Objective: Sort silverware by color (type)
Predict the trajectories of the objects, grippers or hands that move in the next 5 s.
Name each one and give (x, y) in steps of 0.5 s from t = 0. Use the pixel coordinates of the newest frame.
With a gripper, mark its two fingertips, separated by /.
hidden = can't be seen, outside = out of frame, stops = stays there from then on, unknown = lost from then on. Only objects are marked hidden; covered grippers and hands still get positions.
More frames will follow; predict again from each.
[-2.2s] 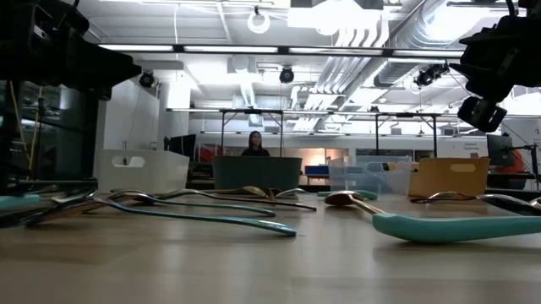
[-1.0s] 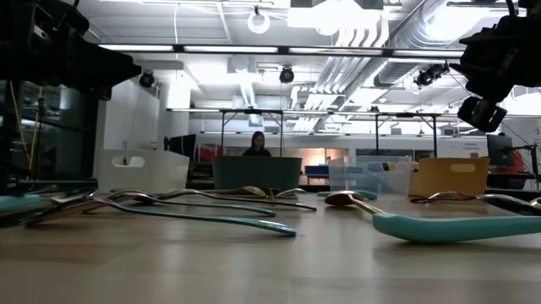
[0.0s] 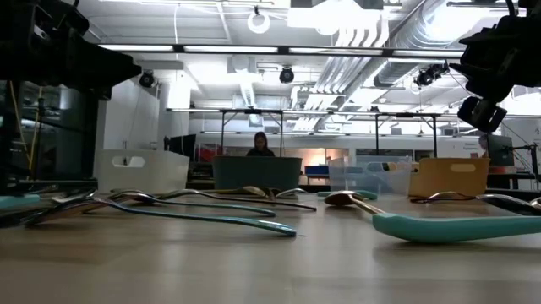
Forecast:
robot's right gripper: (459, 48)/(450, 68) (459, 48)/(450, 68) (459, 48)/(450, 68) (460, 48)/(450, 68) (459, 48)/(450, 68) (458, 49)/(448, 69) (442, 58)/(435, 77) (435, 44)/(429, 62) outside/(412, 4) (396, 14)/(399, 29) (434, 114)/(444, 117)

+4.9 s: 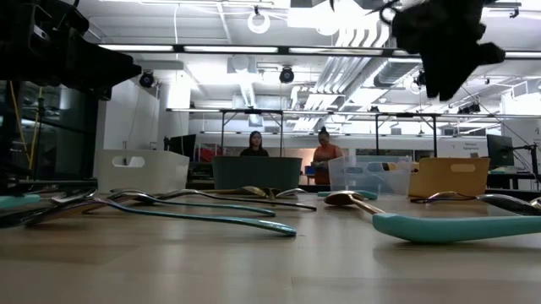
black metal spoon: (482, 202) (482, 202) (482, 202) (476, 196) (447, 164) (419, 133) (386, 82) (361, 30) (372, 25) (382, 20) (379, 22)
robot's right gripper: (433, 100)/(443, 104) (440, 159)/(454, 159) (436, 182)/(461, 186) (436, 208)/(462, 207) (444, 208)/(446, 208) (402, 168)/(403, 168) (352, 59)/(352, 60) (342, 18)/(342, 19) (345, 10)/(345, 11) outside/(348, 2) (345, 5)/(345, 6)

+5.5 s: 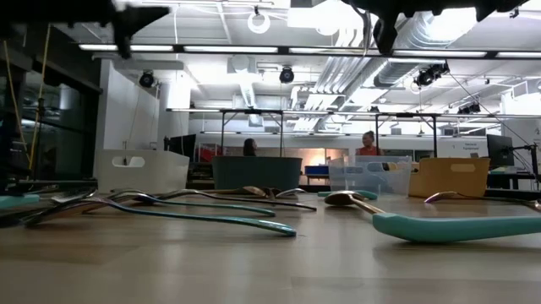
black metal spoon: (362, 15) (360, 13) (361, 24) (406, 69) (436, 107) (436, 131) (436, 149) hidden hidden hidden hidden
robot's left gripper: (173, 9)/outside outside outside outside outside outside outside outside outside outside (195, 1)/outside
robot's right gripper: outside outside outside (400, 65)/(401, 65) (436, 120)/(437, 120) (425, 131)/(425, 131) (427, 154)/(430, 154) (410, 141)/(419, 140) (361, 26)/(363, 39) outside/(354, 14) outside/(353, 14)

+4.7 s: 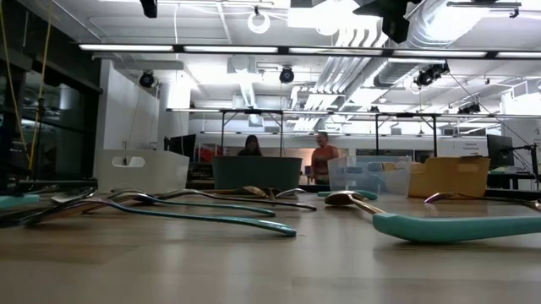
black metal spoon: (78, 208) (78, 208) (78, 208) (78, 206) (82, 199) (86, 191) (102, 161) (157, 65) hidden hidden (263, 4)
robot's left gripper: outside (151, 32)/(152, 15) (125, 81)/(133, 70) (97, 145)/(117, 143) (110, 191)/(131, 191) (96, 205)/(117, 208) (113, 176)/(114, 176) (201, 44)/(201, 44) outside outside outside
robot's right gripper: outside/(354, 14) outside/(354, 15) (348, 17)/(351, 30) (350, 24)/(353, 36) (351, 25)/(354, 37) (352, 27)/(355, 39) (352, 27)/(355, 39) (348, 20)/(351, 32) outside outside outside

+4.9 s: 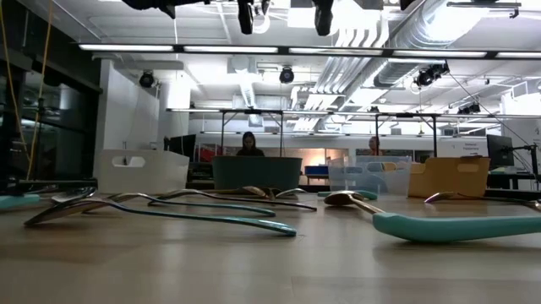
black metal spoon: (263, 4) hidden hidden (280, 3) (323, 14) (378, 26) (413, 35) (408, 58) (412, 109) (416, 139) (416, 149)
robot's left gripper: outside outside outside outside outside outside (226, 4)/outside outside outside stops
robot's right gripper: outside outside outside outside outside (362, 23)/(362, 24) (405, 37)/(405, 37) (395, 56)/(395, 57) (412, 118)/(412, 118) (419, 154)/(419, 154) (420, 157)/(420, 156)

